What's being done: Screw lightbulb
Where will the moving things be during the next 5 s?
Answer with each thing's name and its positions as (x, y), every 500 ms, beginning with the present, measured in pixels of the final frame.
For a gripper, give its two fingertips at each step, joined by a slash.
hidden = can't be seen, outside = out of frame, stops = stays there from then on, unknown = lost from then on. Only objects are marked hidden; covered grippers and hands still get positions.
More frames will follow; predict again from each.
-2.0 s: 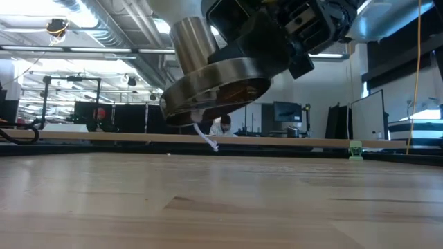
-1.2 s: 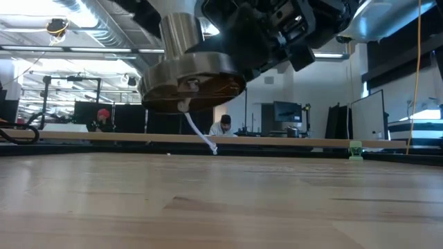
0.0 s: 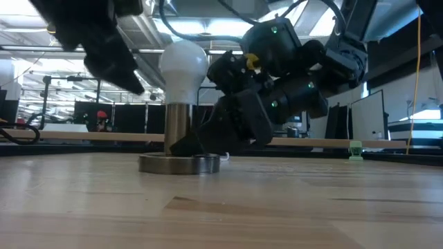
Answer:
metal lamp socket base: (179, 142) (185, 142) (190, 142) (196, 142) (196, 142) (195, 133) (199, 120) (190, 103) (183, 85) (179, 89) (176, 101)
white light bulb: (183, 79) (189, 80) (194, 82) (200, 84) (199, 84) (206, 74) (219, 66) (219, 42) (222, 18) (221, 24) (217, 43)
robot's left gripper: (143, 90)/(136, 67) (151, 121)/(150, 104) (182, 146)/(182, 139) (200, 149)/(202, 147) (199, 150)/(201, 149) (200, 138)/(203, 136) (203, 123)/(208, 123) (200, 117)/(202, 114) (195, 88)/(187, 75) (198, 89)/(192, 77) (184, 108)/(182, 99)
robot's right gripper: (173, 154)/(173, 151) (201, 133)/(196, 132) (236, 91)/(228, 97) (226, 76)/(223, 87) (211, 19)/(210, 44) (194, 33)/(199, 59) (204, 54)/(212, 80) (212, 42)/(210, 64) (238, 8)/(205, 21) outside/(200, 18) (247, 13)/(246, 45)

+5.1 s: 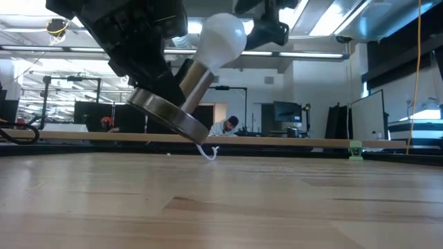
robot's right gripper: (237, 16)/(243, 50) (213, 27)/(231, 64) (209, 35)/(225, 67) (225, 38)/(214, 52) (234, 46)/(207, 39) (222, 6)/(196, 21) (244, 11)/(256, 47) (212, 15)/(239, 56) (203, 31)/(229, 69) (222, 34)/(217, 59) (228, 40)/(199, 44)

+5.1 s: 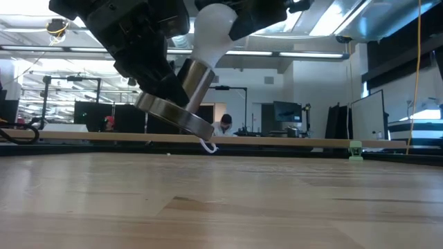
white light bulb: (211, 39) (213, 41) (214, 43) (214, 43) (215, 44) (215, 48) (216, 48) (216, 49) (216, 49) (219, 41) (220, 40)
robot's right gripper: (227, 40)/(199, 45) (225, 38)/(202, 49) (225, 39)/(203, 52) (228, 26)/(203, 44) (237, 7)/(251, 42) (202, 17)/(233, 55) (198, 27)/(231, 64) (208, 31)/(225, 58) (225, 39)/(205, 45) (235, 27)/(208, 26) (238, 28)/(211, 38)

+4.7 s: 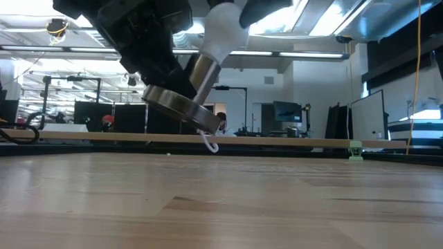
metal lamp socket base: (185, 96) (184, 100) (182, 104) (183, 105) (184, 103) (181, 102) (179, 102) (183, 100) (181, 103) stops
white light bulb: (221, 37) (219, 42) (216, 48) (217, 51) (216, 49) (216, 45) (216, 42) (210, 39) (215, 45) (217, 50) (217, 51)
robot's right gripper: (236, 26)/(210, 28) (242, 23)/(211, 36) (231, 3)/(250, 42) (205, 33)/(238, 68) (204, 33)/(230, 63) (222, 34)/(207, 46) (232, 47)/(202, 36) (227, 38)/(195, 36) outside/(238, 32) (206, 20)/(238, 57) (198, 32)/(230, 67)

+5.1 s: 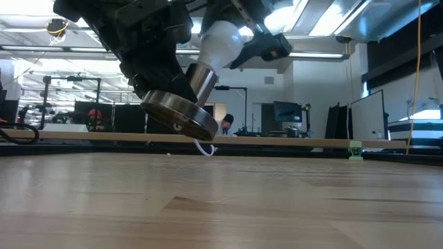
metal lamp socket base: (182, 104) (178, 104) (176, 104) (202, 99) (213, 118) (220, 143) stops
white light bulb: (217, 51) (213, 47) (208, 37) (276, 54) (308, 92) (332, 134) (323, 141) (314, 147) (311, 149) stops
robot's left gripper: (190, 109)/(193, 101) (189, 109)/(189, 102) (186, 111)/(185, 105) (197, 111)/(198, 108) (228, 142)/(232, 144) (225, 143)/(230, 148) (190, 113)/(190, 113) (186, 108)/(185, 106) (168, 42)/(164, 35) (131, 33)/(128, 30) (118, 45)/(114, 42)
robot's right gripper: (202, 36)/(232, 68) (212, 35)/(214, 62) (221, 45)/(195, 43) (300, 35)/(283, 52) (332, 99)/(318, 101) (338, 133)/(328, 131) (316, 141)/(310, 139) (304, 141)/(300, 141) (292, 54)/(289, 66) (319, 44)/(318, 46) (333, 42)/(332, 43)

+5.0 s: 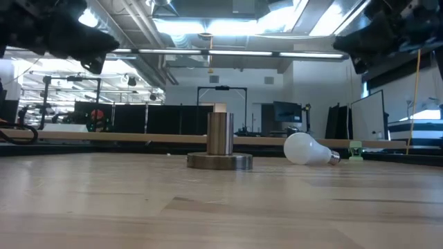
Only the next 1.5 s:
robot's left gripper: (118, 45)/(114, 42) (110, 50)/(106, 46) (106, 47)/(102, 43) (106, 48)/(103, 44)
robot's right gripper: (333, 42)/(332, 43) (342, 54)/(341, 56) (348, 64)/(346, 65) (349, 63)/(348, 65)

